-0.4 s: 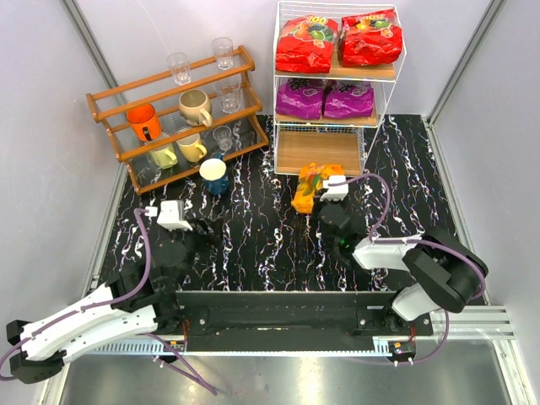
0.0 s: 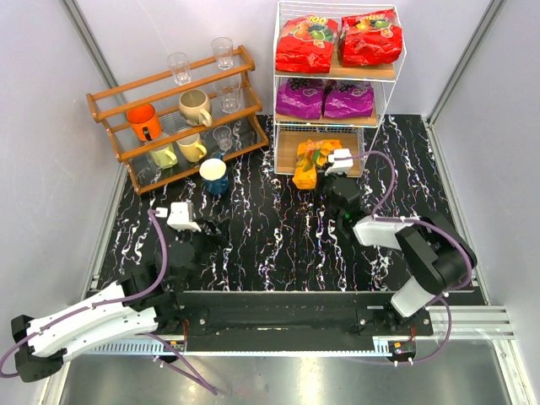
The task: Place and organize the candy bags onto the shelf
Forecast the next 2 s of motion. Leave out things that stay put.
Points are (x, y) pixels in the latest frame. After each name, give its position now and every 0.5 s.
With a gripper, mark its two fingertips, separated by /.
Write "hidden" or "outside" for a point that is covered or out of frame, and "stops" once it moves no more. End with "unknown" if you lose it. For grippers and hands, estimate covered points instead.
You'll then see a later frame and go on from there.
orange candy bag: (316, 163) (314, 152) (315, 147) stops
robot's left gripper: (205, 219)/(228, 218) (208, 218)/(231, 218) (206, 219)/(234, 219) (203, 224)/(231, 222) (195, 228)/(224, 223)
robot's right gripper: (320, 166)/(320, 166) (319, 152)/(319, 152) (315, 143)/(334, 144) (348, 159)/(368, 164) (360, 197)/(382, 206)

